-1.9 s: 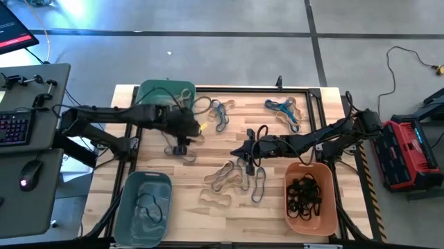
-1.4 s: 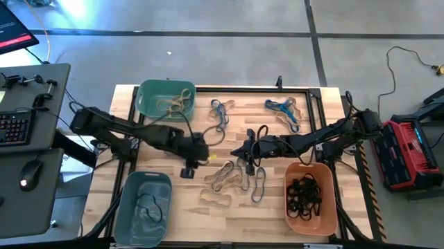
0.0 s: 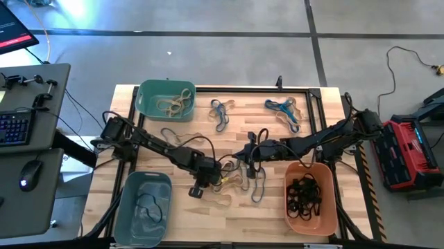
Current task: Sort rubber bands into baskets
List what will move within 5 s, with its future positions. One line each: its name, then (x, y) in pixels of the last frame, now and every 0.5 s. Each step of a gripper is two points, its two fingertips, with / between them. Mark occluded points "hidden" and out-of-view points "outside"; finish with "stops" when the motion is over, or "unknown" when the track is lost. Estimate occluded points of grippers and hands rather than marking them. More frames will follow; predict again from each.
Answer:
tan rubber band: (218, 173) (211, 157) (192, 126) (176, 106) (165, 99) (161, 100) (160, 101) (160, 102) (160, 102) hidden hidden
robot's left gripper: (209, 184)/(208, 186) (209, 159)/(209, 160) (191, 120)/(191, 120) (168, 101)/(168, 101) (157, 93)/(157, 93) (157, 97)/(157, 97) (157, 98)/(158, 99) (164, 92)/(167, 96) (178, 94)/(181, 99) (187, 104)/(189, 110) (195, 115)/(195, 121)
robot's right gripper: (232, 157)/(232, 157) (232, 157)/(232, 157) (232, 157)/(232, 157) (232, 157)/(232, 157) (232, 156)/(232, 156) (232, 156)/(232, 156) (232, 156)/(232, 156) (234, 153)/(234, 153) (252, 134)/(252, 134) (270, 126)/(273, 123) (277, 121)/(283, 118)

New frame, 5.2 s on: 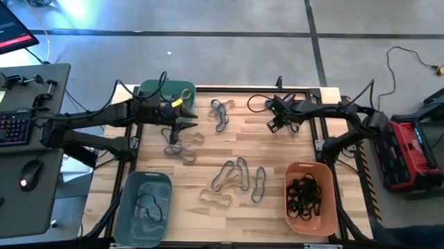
tan rubber band: (287, 122) (287, 122) (287, 122) (287, 122) (287, 122) (286, 121) (275, 124) (242, 136) (234, 148) (236, 157) (236, 160)
robot's left gripper: (197, 117)/(197, 124) (200, 122)/(200, 128) (202, 127)/(202, 133) (205, 130)/(204, 136) (205, 134)/(204, 140) (205, 137)/(204, 143) (204, 137)/(203, 143) (207, 139)/(206, 145) (220, 140)/(219, 146) (226, 141)/(225, 148) (229, 145)/(228, 152)
robot's right gripper: (278, 121)/(283, 118) (275, 122)/(279, 120) (262, 120)/(262, 120) (273, 122)/(275, 120) (277, 120)/(281, 117) (274, 122)/(277, 121) (263, 121)/(263, 121) (236, 131)/(236, 131) (230, 142)/(230, 142) (230, 152)/(230, 152) (230, 154)/(230, 154)

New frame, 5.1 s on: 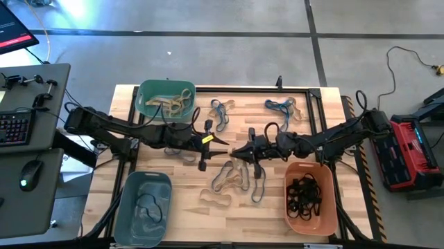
tan rubber band: (236, 160) (235, 160) (234, 161) (234, 162) (233, 161) (224, 155) (210, 134) (186, 112) (181, 109) (176, 106) (173, 104)
robot's left gripper: (229, 145)/(228, 152) (230, 146)/(229, 153) (230, 150)/(229, 156) (230, 153)/(229, 156) (230, 152)/(230, 152) (230, 147)/(230, 147) (210, 125)/(210, 125) (178, 98)/(178, 98) (164, 92)/(164, 92) (164, 96)/(164, 96) (166, 95)/(167, 97)

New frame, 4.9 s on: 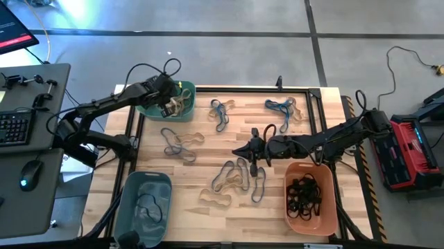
tan rubber band: (228, 183) (228, 183) (228, 183) (228, 183) (228, 183) (228, 183) (227, 183) (222, 179) (215, 173) (210, 167) (209, 167)
robot's left gripper: (166, 96)/(166, 97) (169, 95)/(171, 99) (186, 111)/(186, 112) (194, 129)/(194, 131) (196, 136)/(196, 137) (197, 137)/(196, 139) (197, 141)/(196, 143) (197, 153)/(197, 155) (203, 159)/(202, 165) (208, 159)/(206, 168) (206, 162)/(205, 167)
robot's right gripper: (232, 153)/(232, 153) (233, 150)/(233, 150) (235, 151)/(235, 151) (237, 175)/(237, 167) (243, 179)/(244, 170) (239, 187)/(240, 178) (236, 185)/(236, 184) (223, 175)/(223, 175) (215, 165)/(215, 165) (209, 162)/(209, 162) (208, 162)/(208, 162)

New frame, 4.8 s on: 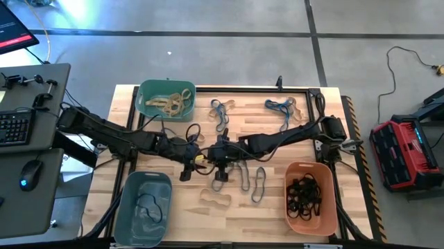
tan rubber band: (210, 167) (205, 164) (196, 155) (184, 137) (170, 118) (165, 107) (170, 105) (169, 105) (169, 106) (169, 106) hidden
robot's left gripper: (208, 160)/(206, 168) (206, 164)/(205, 164) (203, 152)/(203, 152) (188, 127)/(188, 127) (165, 107)/(165, 107) (155, 97)/(155, 97) (162, 98)/(162, 98) (173, 105)/(174, 105) (179, 106)/(181, 110) (187, 101)/(190, 105) (187, 107)/(188, 112)

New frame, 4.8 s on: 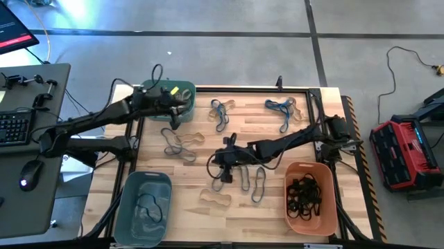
tan rubber band: (190, 139) (190, 139) (190, 139) (190, 139) (190, 139) (191, 139) (194, 139) (186, 122) (176, 108) stops
robot's left gripper: (187, 103)/(189, 108) (189, 118)/(190, 124) (194, 143)/(193, 149) (197, 145)/(196, 151) (194, 137)/(195, 146) (192, 142)/(192, 146) (196, 137)/(196, 137) (184, 115)/(184, 115) (171, 98)/(171, 98) (166, 98)/(166, 99) (165, 96)/(167, 100)
robot's right gripper: (212, 162)/(212, 162) (223, 153)/(223, 153) (239, 147)/(239, 147) stops

